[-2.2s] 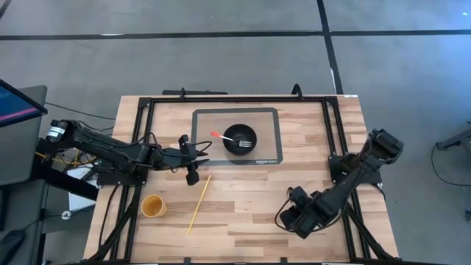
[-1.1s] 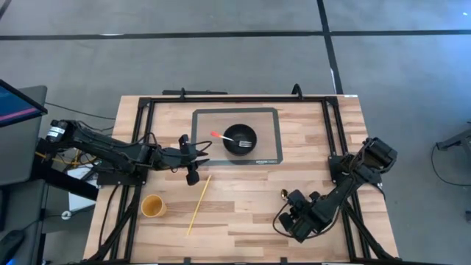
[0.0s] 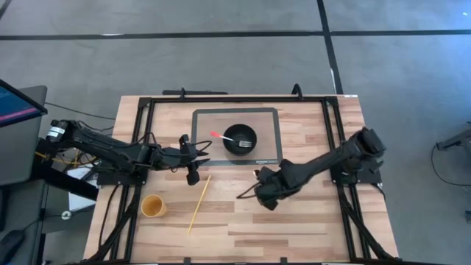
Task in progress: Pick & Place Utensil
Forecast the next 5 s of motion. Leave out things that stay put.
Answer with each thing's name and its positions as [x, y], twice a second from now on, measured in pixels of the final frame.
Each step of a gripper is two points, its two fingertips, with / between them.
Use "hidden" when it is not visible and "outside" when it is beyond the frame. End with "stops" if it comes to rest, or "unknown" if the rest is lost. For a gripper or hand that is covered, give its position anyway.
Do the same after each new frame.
spoon with green handle: [268, 183] [261, 165] [253, 148] [250, 141] stops
robot's left gripper: [209, 154]/[210, 159] [209, 154]/[210, 159] [209, 154]/[210, 159] [209, 154]/[210, 159] [209, 156]/[210, 160] [210, 157]/[211, 161] [213, 145]/[215, 148] stops
robot's right gripper: [273, 184]/[273, 184] [264, 165]/[264, 164] [253, 148]/[253, 148] [249, 143]/[249, 142] [247, 141]/[248, 140] [248, 141]/[248, 141] [247, 142]/[248, 141] [246, 141]/[247, 139] [245, 140]/[246, 138] [243, 148]/[245, 141] [243, 143]/[246, 134]

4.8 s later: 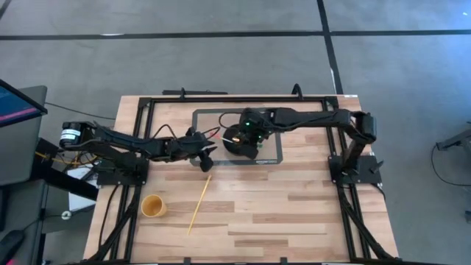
robot's left gripper: [215, 144]/[217, 147] [214, 148]/[216, 152] [212, 149]/[213, 154] [209, 174]/[208, 179] [208, 173]/[208, 177] [209, 168]/[209, 172] [195, 176]/[196, 180] [167, 192]/[169, 195] [157, 207]/[160, 210] stops
robot's right gripper: [243, 147]/[246, 138] [246, 142]/[248, 133] [247, 152]/[249, 143] [252, 172]/[250, 161] [260, 168]/[258, 157] [252, 156]/[250, 145] [239, 160]/[239, 149] [231, 155]/[231, 146] stops

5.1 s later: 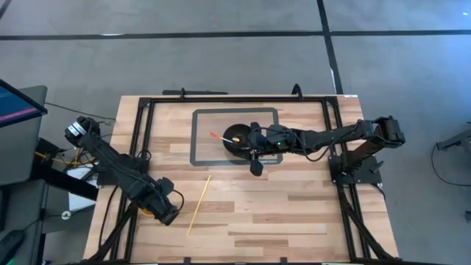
orange plastic cup: [151, 205] hidden hidden [198, 172] [198, 137] [196, 121] [195, 120] [196, 120] [197, 118] [201, 114] [202, 114]
robot's left gripper: [158, 206]/[161, 209] [154, 207]/[156, 209] [178, 205]/[178, 206] [195, 176]/[196, 176] [194, 139]/[194, 139] [194, 124]/[194, 124] [193, 126]/[193, 126] [194, 127]/[194, 128] [199, 121]/[200, 124] [200, 115]/[201, 118] [205, 114]/[207, 119]

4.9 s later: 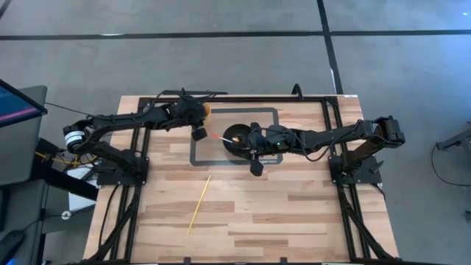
yellow straw: [199, 205] [199, 205] [199, 205] [199, 205] [199, 205] [199, 205] [197, 197] [190, 179] hidden [199, 132] [201, 115]
robot's left gripper: [204, 115]/[205, 119] [210, 125]/[213, 132] [202, 168]/[204, 173] [202, 180]/[204, 185] [205, 181]/[208, 185] [205, 182]/[208, 186] [207, 182]/[208, 184] [210, 173]/[211, 173] [206, 152]/[206, 152] [212, 131]/[212, 131] [212, 102]/[212, 103]

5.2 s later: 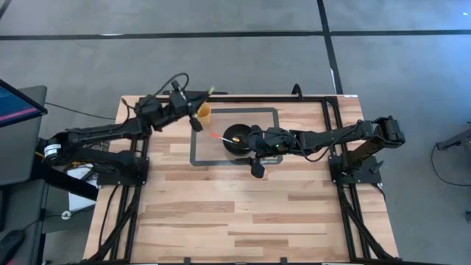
yellow straw: [202, 105] [206, 100] [211, 101] [213, 102] [214, 104] stops
robot's left gripper: [210, 94]/[210, 95] [215, 87]/[215, 87] [221, 93]/[221, 93] [220, 94]/[220, 95] [219, 94]/[222, 98] [219, 103]/[221, 106] [203, 129]/[203, 129] [182, 138]/[182, 138] [181, 143]/[181, 144] [184, 148]/[184, 148] [184, 148]/[184, 148]
robot's right gripper: [235, 160]/[236, 148] [235, 159]/[236, 148] [235, 159]/[236, 148] [235, 159]/[236, 148] [235, 158]/[236, 147] [235, 158]/[236, 147] [236, 154]/[236, 151] [245, 147]/[245, 147] [268, 141]/[268, 141] [281, 142]/[281, 142] [289, 143]/[289, 143]

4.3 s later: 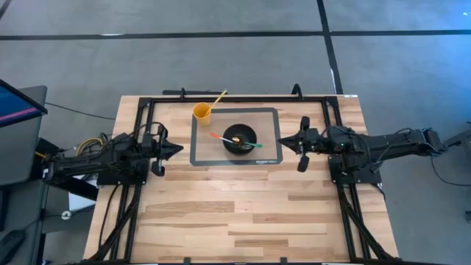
robot's left gripper: [183, 148]/[183, 148] [184, 148]/[184, 148] [184, 148]/[184, 148] [184, 148]/[184, 148] [184, 148]/[184, 148] [184, 148]/[184, 149] [189, 150]/[189, 151] [193, 154]/[193, 154] stops
robot's right gripper: [278, 141]/[278, 141] [286, 144]/[286, 144] [292, 143]/[292, 143] [291, 145]/[291, 145] [292, 145]/[292, 145] stops

